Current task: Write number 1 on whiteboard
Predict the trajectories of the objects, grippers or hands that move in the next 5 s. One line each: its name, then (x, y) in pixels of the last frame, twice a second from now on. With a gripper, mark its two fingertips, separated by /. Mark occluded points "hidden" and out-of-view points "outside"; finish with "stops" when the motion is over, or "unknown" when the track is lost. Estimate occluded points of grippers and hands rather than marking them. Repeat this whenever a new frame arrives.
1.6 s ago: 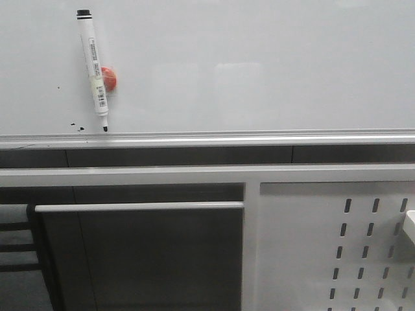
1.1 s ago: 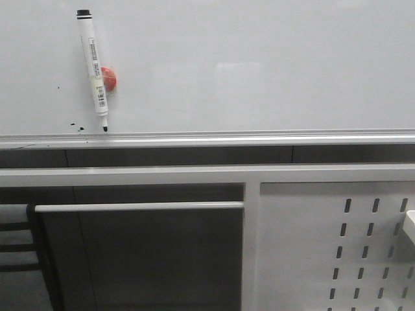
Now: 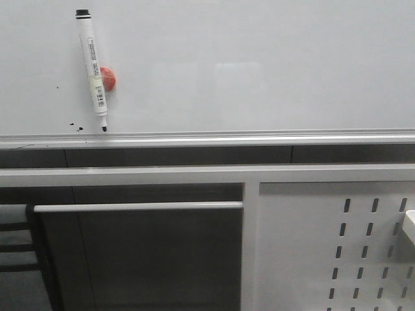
robot's left gripper: outside outside outside outside outside (8, 45)/(8, 45) (67, 73)/(75, 74) (78, 119)/(102, 124) (92, 114)/(116, 119) (94, 104)/(117, 107) (100, 99)/(123, 102)

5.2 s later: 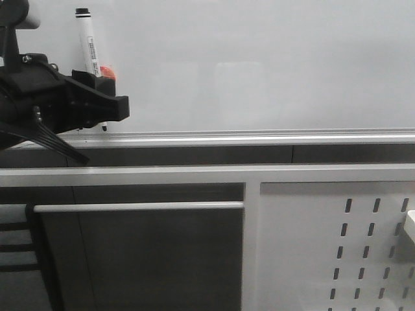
white marker with red magnet: (95, 71) (95, 71) (95, 71) (95, 71) (95, 71) (95, 71) (96, 71) (110, 62) (137, 51) (172, 60) (188, 76)
robot's left gripper: (98, 88)/(122, 90) (103, 83)/(126, 85) (102, 93)/(125, 96) (113, 121)/(131, 124) (113, 121)/(130, 123) (115, 114)/(132, 116) (114, 102)/(125, 103) (111, 110)/(118, 111) (153, 83)/(160, 85) (200, 103)/(206, 106) (220, 127)/(225, 130)
robot's right gripper: outside outside outside outside outside outside outside outside outside outside (283, 36)/(309, 41)

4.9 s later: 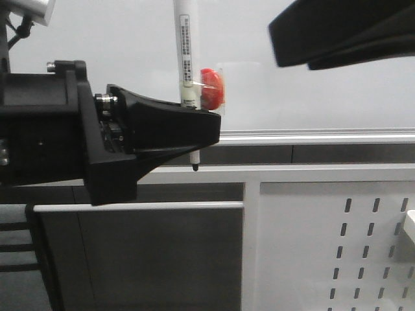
white marker with red magnet: (190, 73) (180, 86) (169, 98) (163, 107) (166, 113) (169, 96) (168, 88) (165, 84) (165, 80) (169, 64) (179, 0)
robot's left gripper: (217, 122)/(223, 125) (201, 142)/(205, 146) (194, 155)/(197, 160) (187, 158)/(189, 164) (189, 166)/(191, 172) (192, 160)/(195, 166) (199, 142)/(201, 148) (199, 143)/(201, 148) (194, 129)/(208, 160) (153, 147)/(165, 175) (127, 187)/(136, 218)
robot's right gripper: (314, 24)/(338, 33) (226, 40)/(256, 41) (215, 51)/(245, 48) (204, 43)/(235, 39) (182, 31)/(215, 27) (182, 27)/(215, 24) (192, 23)/(209, 22) (195, 21)/(207, 20) (195, 19)/(207, 18) (195, 20)/(207, 18) outside

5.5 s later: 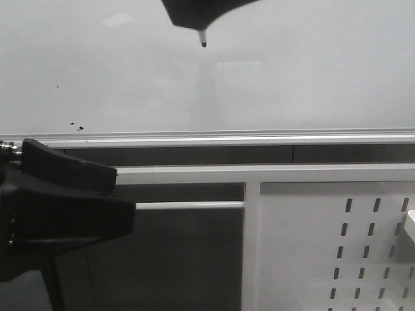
white marker with red magnet: (189, 0) (171, 0) hidden hidden (150, 29) (150, 39) (156, 50) (161, 61) (165, 73) (167, 84) hidden
robot's left gripper: (124, 185)/(135, 215) (124, 185)/(135, 215) (124, 183)/(135, 212) (123, 181)/(135, 207) (122, 180)/(135, 206) (122, 179)/(135, 206) (121, 176)/(135, 201) (120, 172)/(135, 195) (119, 172)/(135, 194) (119, 172)/(135, 194) (120, 174)/(135, 197)
robot's right gripper: outside outside outside (177, 8)/outside (179, 19)/(183, 4) (168, 21)/(170, 7) (194, 22)/(195, 8) (188, 25)/(189, 12) (183, 68)/(184, 56) (183, 77)/(184, 67) (167, 101)/(168, 90)

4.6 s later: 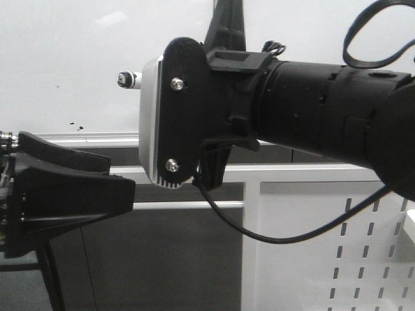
white marker with red magnet: (168, 82) hidden hidden hidden (197, 89) (201, 112) (198, 110) (184, 130) (168, 140) (148, 135) (138, 109)
robot's left gripper: (119, 172)/(135, 194) (120, 174)/(135, 197) (123, 183)/(135, 211) (123, 183)/(135, 211) (124, 182)/(134, 212) (121, 171)/(134, 199) (117, 155)/(134, 178) (133, 168)/(144, 200) (140, 173)/(147, 210) (154, 172)/(161, 213) (150, 157)/(160, 179)
robot's right gripper: (185, 75)/(186, 64) (159, 101)/(160, 89) (180, 49)/(186, 36) (220, 7)/outside (212, 56)/(224, 51) (228, 74)/(241, 71) (224, 62)/(237, 60) (230, 64)/(242, 63) (187, 77)/(199, 76) (166, 80)/(178, 78) (162, 50)/(174, 48)

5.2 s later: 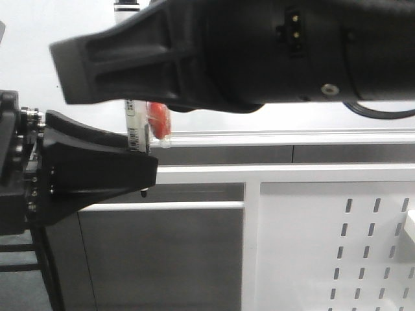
white marker with red magnet: (136, 97) (135, 95) (137, 93) (135, 92) (130, 89) (84, 104) (57, 101) (52, 78) (46, 56) (29, 49) (48, 53)
robot's left gripper: (148, 154)/(159, 172) (146, 151)/(158, 163) (154, 157)/(157, 161) (154, 158)/(157, 161) (151, 153)/(154, 156) (107, 156)/(111, 158) (79, 149)/(85, 151) (69, 128)/(75, 129) (61, 100)/(68, 101) (49, 90)/(57, 90) (68, 91)/(76, 90)
robot's right gripper: (161, 41)/(174, 40) (160, 38)/(172, 37) (162, 38)/(175, 36) (160, 38)/(177, 36) (139, 29)/(198, 20) outside outside (284, 14)/(325, 10) (283, 18)/(324, 13) stops

